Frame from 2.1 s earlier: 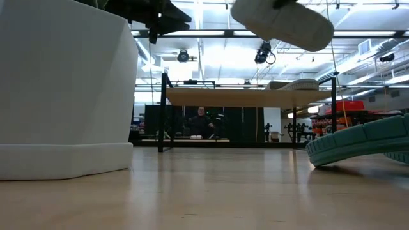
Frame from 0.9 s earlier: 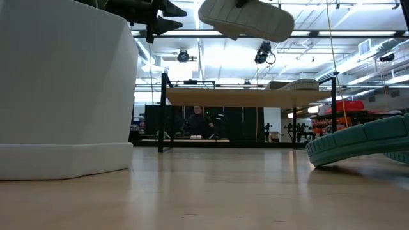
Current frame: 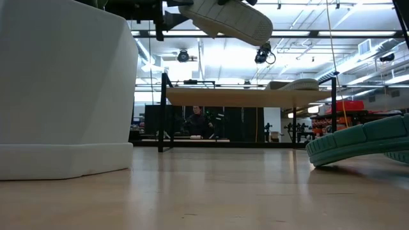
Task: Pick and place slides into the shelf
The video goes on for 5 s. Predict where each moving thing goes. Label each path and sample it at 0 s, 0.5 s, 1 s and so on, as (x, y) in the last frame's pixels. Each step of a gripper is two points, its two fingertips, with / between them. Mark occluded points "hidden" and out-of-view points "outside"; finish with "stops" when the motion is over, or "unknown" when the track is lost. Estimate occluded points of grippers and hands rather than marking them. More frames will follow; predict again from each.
white slide sandal: (226, 19) (226, 19) (222, 20) (213, 3) hidden hidden hidden hidden (254, 19) (240, 49) (238, 56)
robot's left gripper: (192, 19)/(194, 5) (192, 13)/(193, 8) (191, 10)/(191, 7) outside outside outside outside outside outside outside outside
robot's right gripper: (220, 4)/(222, 7) (219, 3)/(221, 7) outside outside outside outside outside outside (269, 7)/(270, 7) (255, 35)/(256, 34) (253, 42)/(253, 41)

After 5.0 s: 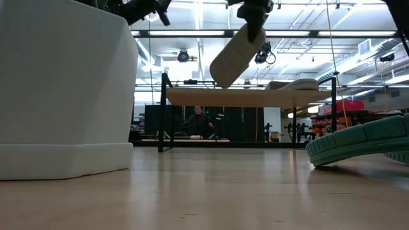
white slide sandal: (238, 56) (260, 67) (260, 67) (258, 67) (257, 67) (258, 70) (259, 72) (260, 74) stops
white slide sandal: (293, 87) (293, 87) (294, 87) (295, 87) (295, 87) (296, 87) (297, 86) (298, 85) (299, 84) (302, 81) (304, 79)
robot's right gripper: (253, 42)/(253, 41) (276, 54)/(276, 53) (280, 54)/(280, 53) (274, 56)/(275, 55) (274, 56)/(274, 55) (276, 65)/(276, 64) (273, 72)/(273, 71) (272, 74)/(272, 73) (272, 75)/(272, 74) (273, 73)/(272, 75) (273, 70)/(272, 76)

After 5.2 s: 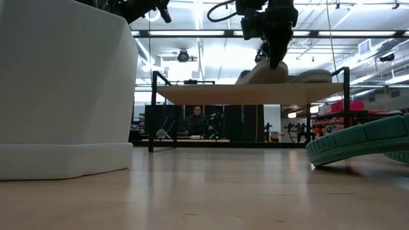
robot's left gripper: outside outside outside outside (197, 2)/outside stops
robot's right gripper: (273, 69)/(272, 75) (274, 68)/(272, 76) (261, 51)/(261, 56) (260, 53)/(267, 60) (251, 81)/(257, 88) (243, 90)/(249, 100) (243, 89)/(248, 99) (244, 91)/(246, 97) (247, 99)/(250, 105) (250, 103)/(251, 104) (257, 97)/(258, 98)

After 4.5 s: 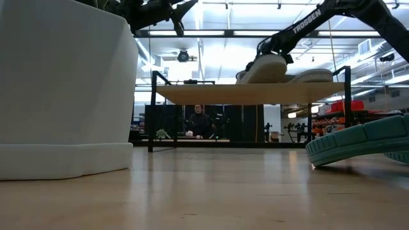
robot's left gripper: (197, 2)/outside (198, 3)/outside (198, 3)/outside (198, 3)/outside (198, 6)/outside (201, 25)/(200, 20) (204, 18)/(202, 11) (208, 5)/outside outside outside outside
robot's right gripper: (250, 102)/(251, 103) (257, 97)/(258, 98) (257, 96)/(259, 100) (258, 93)/(263, 98) (267, 75)/(272, 79) (274, 56)/(280, 60) (292, 8)/(296, 18) outside/(399, 2) outside outside outside

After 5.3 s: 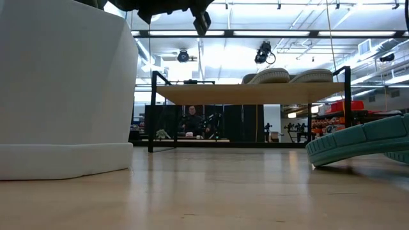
green slide sandal: (371, 139) (371, 139) (374, 125) (375, 116) (370, 121) (352, 65) (331, 7) hidden hidden hidden hidden

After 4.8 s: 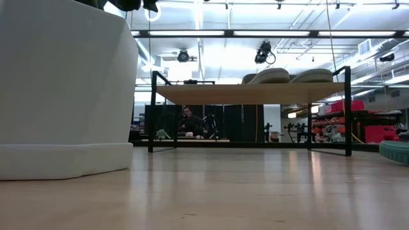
green slide sandal: hidden hidden hidden hidden hidden (263, 0) (259, 0) (244, 1) (231, 7) (219, 13) (209, 21)

